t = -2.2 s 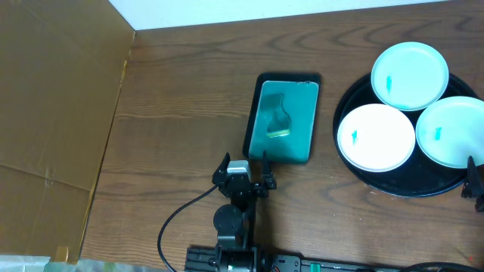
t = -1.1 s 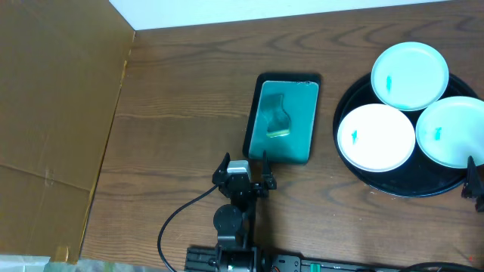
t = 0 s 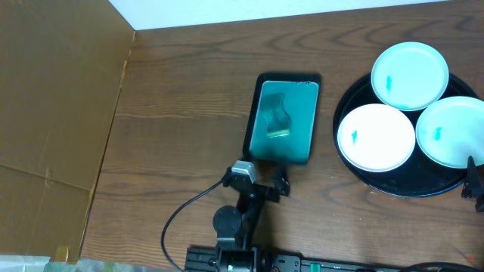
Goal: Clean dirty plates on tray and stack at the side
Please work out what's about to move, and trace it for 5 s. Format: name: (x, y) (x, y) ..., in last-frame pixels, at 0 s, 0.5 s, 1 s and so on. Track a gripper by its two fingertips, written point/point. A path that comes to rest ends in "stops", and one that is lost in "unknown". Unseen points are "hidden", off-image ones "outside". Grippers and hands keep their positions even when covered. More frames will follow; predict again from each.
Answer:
left gripper: (247, 153)/(283, 160) (265, 144)/(293, 170) (264, 132)/(295, 147) (262, 120)/(297, 125) (261, 110)/(297, 107) (261, 110)/(294, 107) (262, 111)/(294, 107) (264, 114)/(293, 111) (265, 117)/(291, 114) (267, 119)/(288, 116) (269, 119)/(284, 117)

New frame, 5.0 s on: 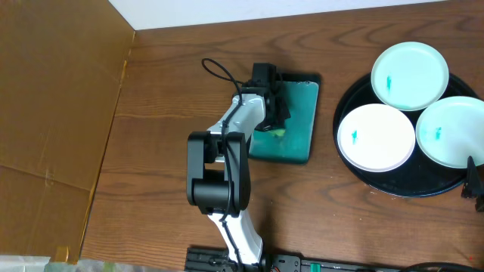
green and yellow sponge: (275, 116) (268, 100) (271, 111) (269, 112) (266, 103) (276, 121) (277, 104) (333, 113) (375, 135) stops
left gripper: (269, 119)/(284, 117) (262, 107)/(277, 104) (264, 115)/(279, 112) (263, 116)/(278, 114) (260, 110)/(275, 107) (270, 123)/(285, 121) (270, 108)/(286, 109) (327, 115)/(342, 119) (369, 133)/(383, 140) (348, 138)/(367, 147) (310, 140)/(337, 153)

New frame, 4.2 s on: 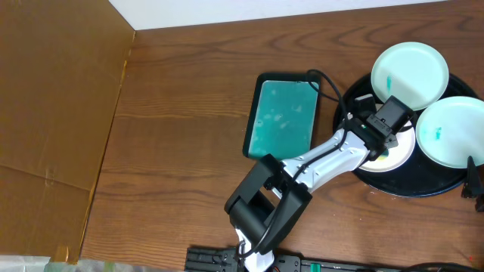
mint green plate: (457, 132) (457, 132) (457, 132) (457, 132) (457, 132) (457, 132) (457, 132) (457, 132) (457, 137) (459, 143) (460, 144)
left gripper: (371, 137)/(385, 144) (333, 139)/(355, 149) (295, 141)/(325, 155) (265, 142)/(301, 159) (266, 142)/(302, 158) (268, 141)/(303, 157) (275, 136)/(310, 151) (278, 135)/(313, 150) (279, 134)/(314, 149) (285, 132)/(321, 146) (308, 126)/(342, 138)
right gripper: (470, 156)/(482, 156) outside outside outside outside (392, 115)/(406, 132) (381, 119)/(394, 135) (383, 123)/(396, 139) (386, 124)/(399, 139) (395, 125)/(405, 137) (401, 124)/(409, 135)

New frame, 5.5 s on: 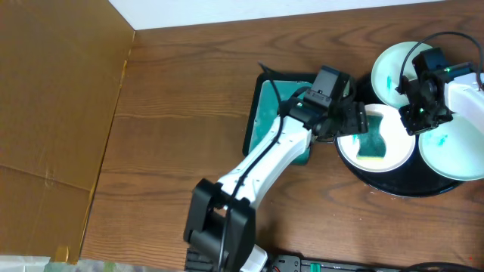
left gripper: (333, 122)/(365, 131) (353, 129)/(383, 139) (358, 134)/(383, 142) (361, 137)/(379, 144) (361, 134)/(375, 141) (362, 128)/(376, 135) (365, 131)/(380, 138) (366, 132)/(381, 140) stops

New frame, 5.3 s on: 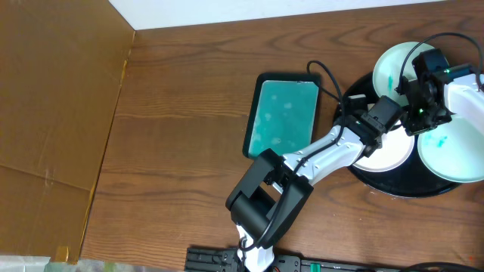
green and yellow sponge: hidden hidden (362, 131) hidden hidden hidden (254, 126) stops
white plate: (375, 138) (373, 136) (373, 138) (374, 139) (375, 133) (384, 118) (397, 107) (406, 113) (410, 93) (469, 70) hidden
left gripper: (360, 136)/(374, 144) (353, 128)/(368, 136) (356, 130)/(370, 138) (347, 124)/(361, 131) (307, 116)/(322, 121) (270, 118)/(285, 121) (248, 124)/(263, 126) stops
right gripper: (405, 128)/(409, 135) (403, 128)/(407, 135) (403, 129)/(407, 136) (404, 130)/(408, 136) (399, 124)/(404, 131) (390, 128)/(395, 135) (382, 142)/(388, 148) (391, 140)/(398, 147) (435, 87)/(443, 98) outside outside

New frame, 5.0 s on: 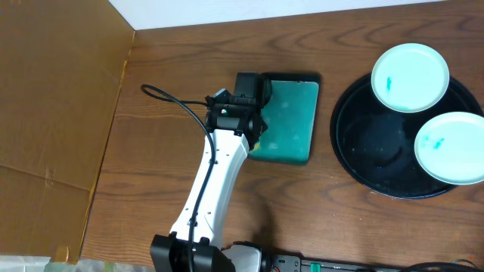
green and yellow sponge: (252, 128) (252, 128) (252, 128) (252, 128) (252, 128) (252, 128) (260, 124) (291, 123) (352, 116) (370, 118) (370, 118)
mint green plate: (410, 78) (410, 78) (410, 78) (410, 78) (408, 78) (397, 84) (378, 99) (374, 122) stops
left gripper: (246, 125)/(261, 127) (246, 125)/(261, 127) (246, 125)/(261, 127) (246, 125)/(261, 127) (246, 125)/(261, 127) (246, 125)/(261, 126) (253, 123)/(269, 123) (283, 124)/(299, 121) (344, 116)/(360, 119) (362, 118)/(377, 121) (363, 119)/(378, 121)
right gripper: outside outside outside (424, 60)/(424, 78) (425, 73)/(426, 87) (426, 80)/(427, 87) (414, 88)/(416, 96) (407, 109)/(408, 116) stops

